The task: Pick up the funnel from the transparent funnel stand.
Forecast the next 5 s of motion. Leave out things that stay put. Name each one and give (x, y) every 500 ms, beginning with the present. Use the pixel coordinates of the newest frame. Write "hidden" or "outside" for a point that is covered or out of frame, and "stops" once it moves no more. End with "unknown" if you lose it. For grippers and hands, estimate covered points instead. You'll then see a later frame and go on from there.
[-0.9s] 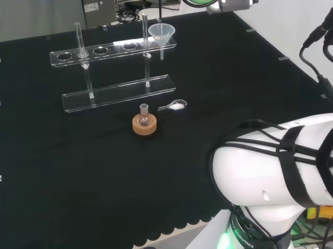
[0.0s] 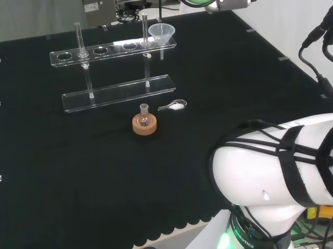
robot's hand: outside outside outside outside outside outside (166, 1) (165, 14) (161, 20) (158, 25) (157, 30)

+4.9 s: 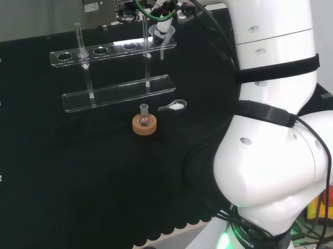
translucent plastic funnel: (162, 36) (162, 36) (162, 36) (162, 36) (162, 36) (162, 35) (162, 33) (162, 29) (163, 21) (167, 16) (170, 14)
robot's hand: (156, 30) (159, 31) (159, 31) (158, 33) (160, 34) (161, 33) (161, 33) (164, 28) (166, 21) (171, 13) (175, 11)

